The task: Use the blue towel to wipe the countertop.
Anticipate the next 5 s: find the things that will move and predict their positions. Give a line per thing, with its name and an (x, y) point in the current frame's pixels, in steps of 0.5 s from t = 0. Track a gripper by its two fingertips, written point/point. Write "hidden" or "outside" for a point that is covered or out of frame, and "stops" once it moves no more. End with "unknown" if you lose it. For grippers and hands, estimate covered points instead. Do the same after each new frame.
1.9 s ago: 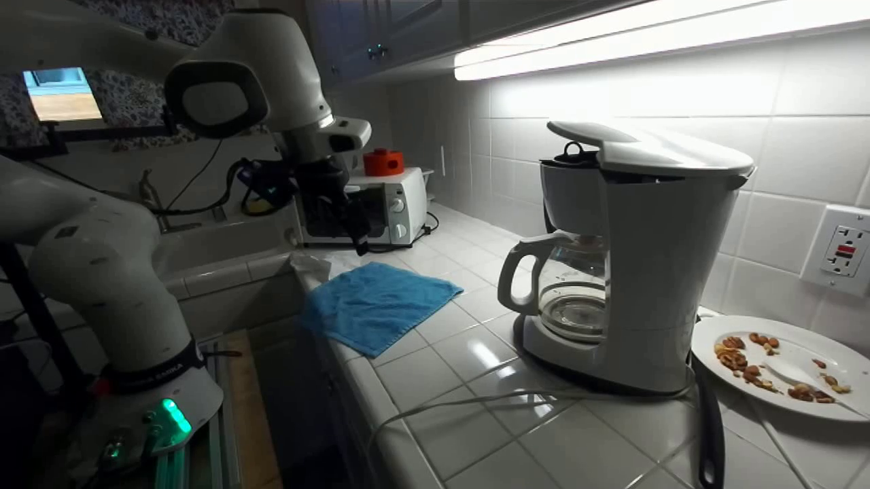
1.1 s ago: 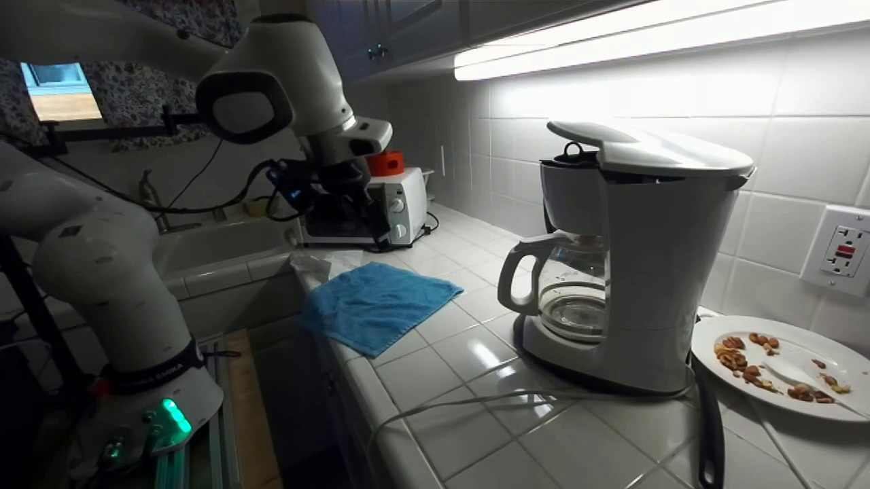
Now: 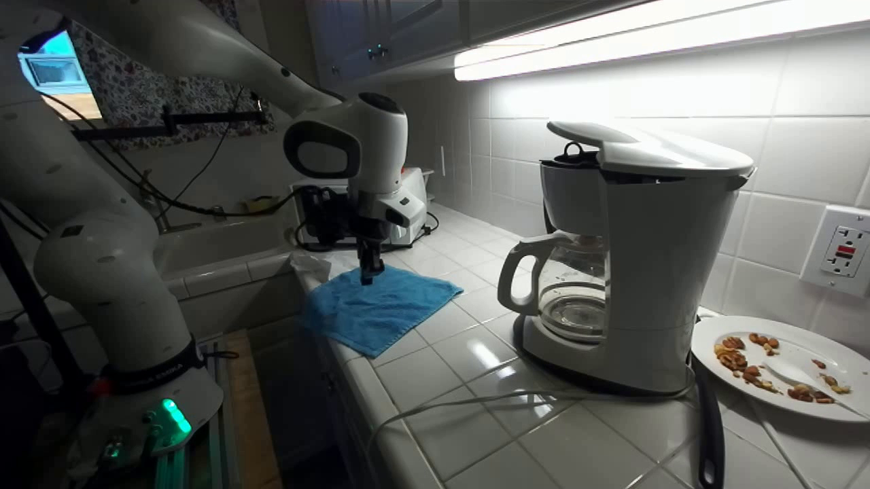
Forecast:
blue towel: (377, 306) (377, 306) (377, 306) (377, 306) (377, 306) (377, 306) (380, 306) (394, 307) (411, 309) (426, 308) (426, 308)
crumpled white tissue: (311, 266) (311, 266) (311, 266) (311, 266) (311, 266) (312, 266) (315, 266) (327, 266) (344, 266) (356, 265) (356, 265)
gripper: (366, 284)/(366, 284) (381, 287)/(381, 287) (387, 291)/(387, 291) (397, 293)/(397, 293) (406, 293)/(406, 293) (398, 295)/(398, 294) (400, 296)/(400, 296) (416, 296)/(416, 296) (439, 300)/(439, 300) (454, 297)/(454, 297) (454, 277)/(447, 268)

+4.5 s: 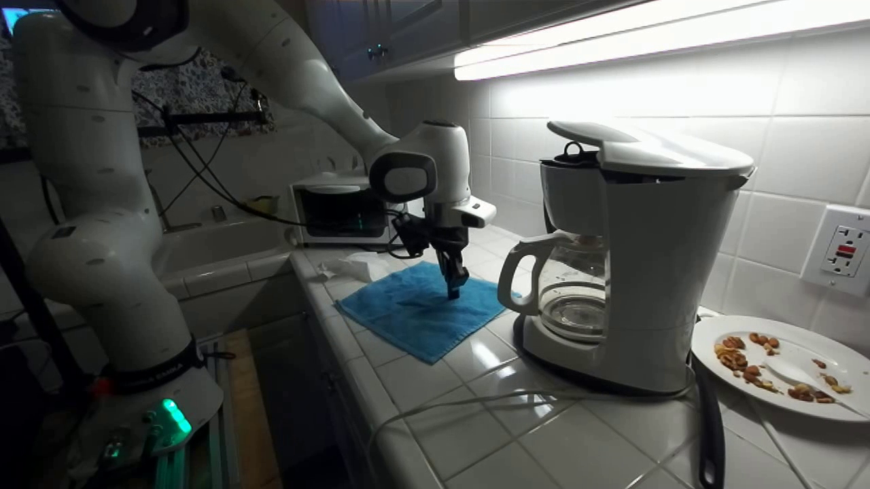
blue towel: (426, 308) (426, 308) (426, 308) (426, 308) (426, 307) (426, 306) (425, 305) (419, 300) (420, 291) (435, 286) (446, 295)
gripper: (454, 298)/(453, 297) (456, 277)/(449, 269) (433, 293)/(420, 274) (431, 304)/(417, 284) (428, 307)/(418, 293) (427, 302)/(424, 298) (427, 302)/(426, 301) (415, 298)/(415, 297) (414, 284)/(413, 284) (437, 274)/(436, 274) (459, 286)/(458, 286)

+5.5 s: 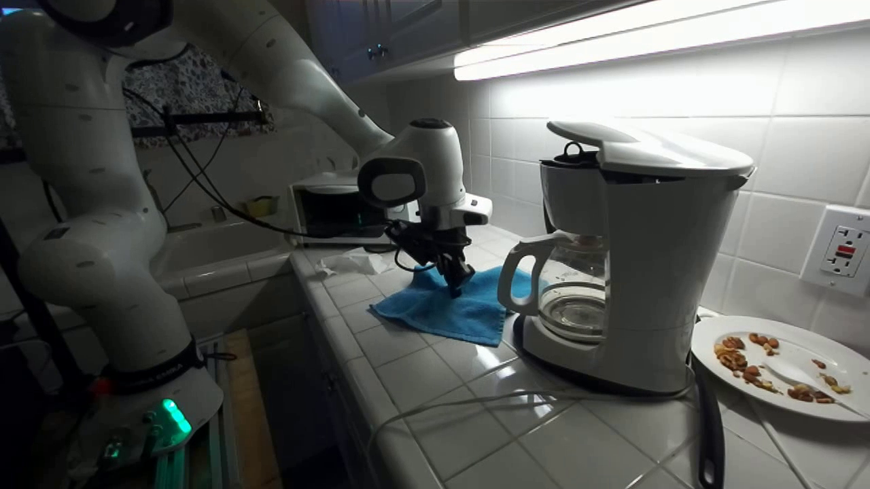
blue towel: (457, 303) (428, 300) (432, 298) (444, 297) (455, 296) (448, 301) (424, 295) (425, 286) (451, 283) (460, 293) (427, 295)
gripper: (457, 296)/(456, 295) (425, 297)/(424, 296) (418, 285)/(417, 284) (436, 282)/(435, 282) (456, 291)/(454, 291) (449, 299)/(448, 298) (424, 293)/(423, 293) (424, 283)/(423, 282) (450, 280)/(449, 280) (465, 291)/(463, 291) (428, 294)/(426, 293)

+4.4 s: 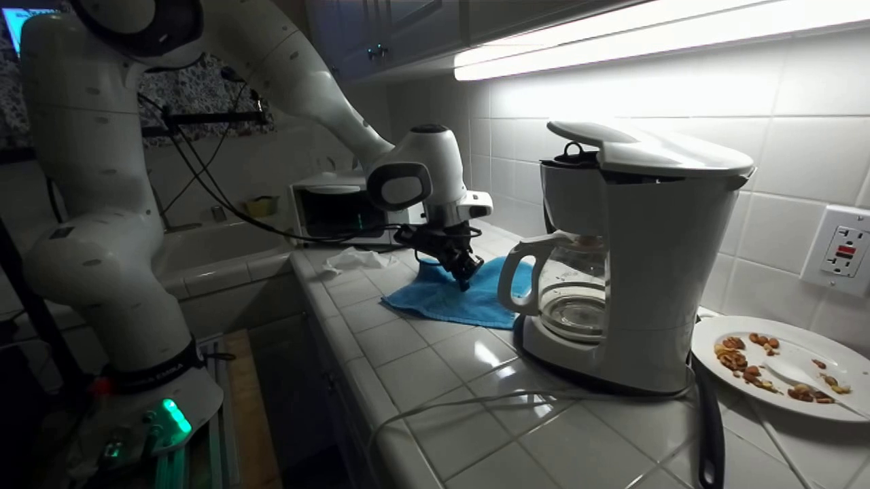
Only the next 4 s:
blue towel: (466, 292) (434, 295) (416, 291) (423, 286) (441, 291) (453, 301) stops
gripper: (464, 289)/(463, 288) (437, 295)/(436, 294) (411, 286)/(409, 286) (421, 282)/(419, 282) (445, 286)/(444, 286) (456, 299)/(453, 297) (449, 277)/(438, 266) (440, 241)/(427, 228) (438, 217)/(425, 205)

